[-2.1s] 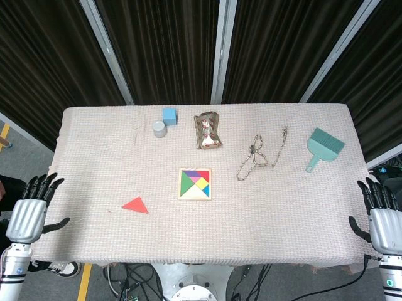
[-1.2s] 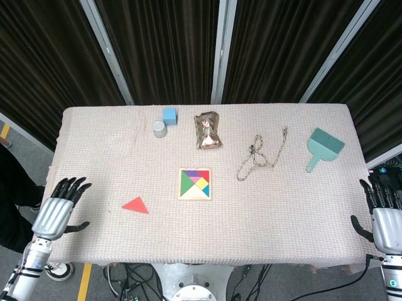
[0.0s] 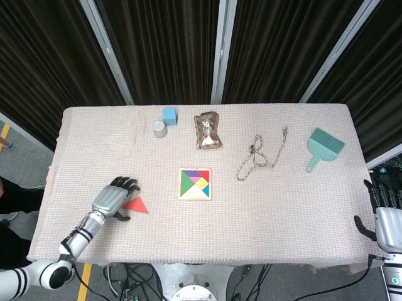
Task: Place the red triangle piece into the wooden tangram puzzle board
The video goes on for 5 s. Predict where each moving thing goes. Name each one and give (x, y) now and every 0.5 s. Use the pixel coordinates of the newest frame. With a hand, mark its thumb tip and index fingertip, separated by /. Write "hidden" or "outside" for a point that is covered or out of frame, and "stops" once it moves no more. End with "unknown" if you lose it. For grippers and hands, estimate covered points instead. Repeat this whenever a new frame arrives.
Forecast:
red triangle piece: (136, 206) (136, 206) (136, 206) (136, 206) (136, 206) (136, 205) (138, 203) (148, 199) (168, 195) (181, 192) (189, 192)
left robot hand: (129, 218)/(139, 189) (130, 218)/(139, 191) (133, 215)/(141, 192) (133, 213)/(140, 193) (134, 212)/(140, 195) (135, 211)/(140, 195) (137, 209)/(141, 194) (146, 205)/(149, 189) (166, 201)/(168, 185) (180, 199)/(181, 183) (187, 199)/(188, 183)
right robot hand: (356, 216)/(365, 180) (357, 216)/(366, 180) (357, 216)/(366, 180) (357, 216)/(366, 181) (358, 217)/(366, 181) (358, 218)/(367, 182) (358, 217)/(367, 181) (359, 215)/(370, 179) (363, 214)/(375, 178) (366, 213)/(379, 176) (369, 212)/(383, 176)

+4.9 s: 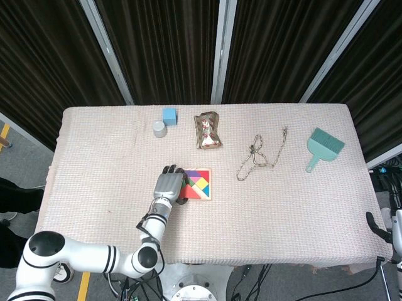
red triangle piece: (188, 193) (193, 191) (197, 191) (196, 191) (196, 191) (196, 189) (195, 189) stops
left robot hand: (187, 199)/(187, 183) (191, 198)/(192, 182) (195, 198)/(196, 182) (195, 198)/(195, 182) (194, 198)/(195, 182) (194, 194)/(197, 174) (190, 194)/(192, 174) (186, 198)/(188, 181) (187, 201)/(188, 187) (187, 201)/(188, 186) (199, 204)/(205, 182)
right robot hand: (368, 213)/(382, 176) (371, 212)/(388, 176) (372, 213)/(389, 176) stops

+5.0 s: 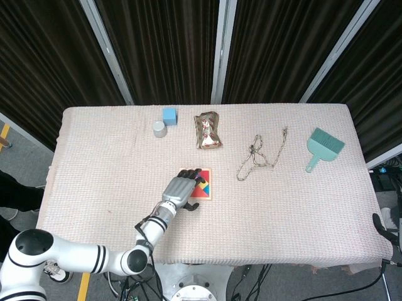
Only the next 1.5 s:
left robot hand: (199, 204)/(205, 182) (195, 207)/(202, 187) (180, 202)/(185, 182) (136, 195)/(140, 162)
right robot hand: (374, 214)/(391, 177) (375, 214)/(391, 177) (370, 215)/(385, 178) (359, 215)/(371, 180)

